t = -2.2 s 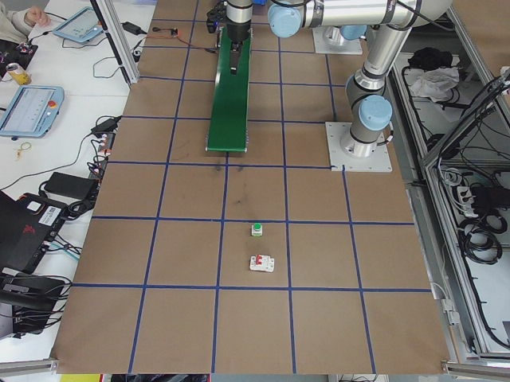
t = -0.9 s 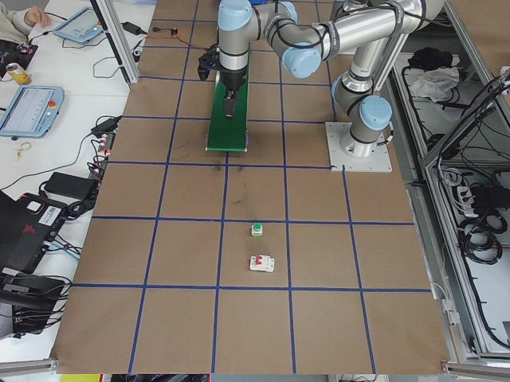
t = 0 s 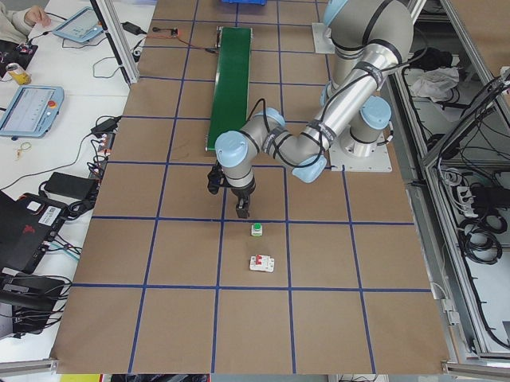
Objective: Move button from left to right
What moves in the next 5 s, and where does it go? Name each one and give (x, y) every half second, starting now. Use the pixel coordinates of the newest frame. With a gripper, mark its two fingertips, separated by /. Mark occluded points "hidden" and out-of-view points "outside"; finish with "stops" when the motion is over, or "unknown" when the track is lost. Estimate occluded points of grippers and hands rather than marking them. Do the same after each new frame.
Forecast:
green push button: (257, 230) (257, 230) (257, 230) (257, 230) (257, 230) (257, 230) (255, 224) (241, 177) (227, 131) (223, 122) (224, 131)
robot gripper: (243, 218)/(244, 211) (246, 234)/(246, 227) (248, 240)/(249, 232) (250, 243)/(251, 234) (251, 241)/(252, 232) (252, 239)/(254, 231) (252, 231)/(253, 223) (239, 182)/(240, 176) (226, 133)/(227, 128) (222, 124)/(224, 119) (224, 133)/(225, 128)

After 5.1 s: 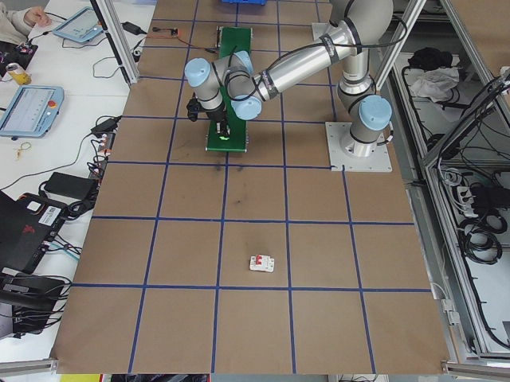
green push button: (225, 134) (226, 133) (227, 129) (228, 120) (228, 111) (229, 103) (230, 95) hidden hidden hidden hidden
robot gripper: (224, 136)/(226, 131) (224, 136)/(226, 130) (226, 129)/(227, 122) (228, 106)/(229, 99) (230, 94)/(230, 88) stops

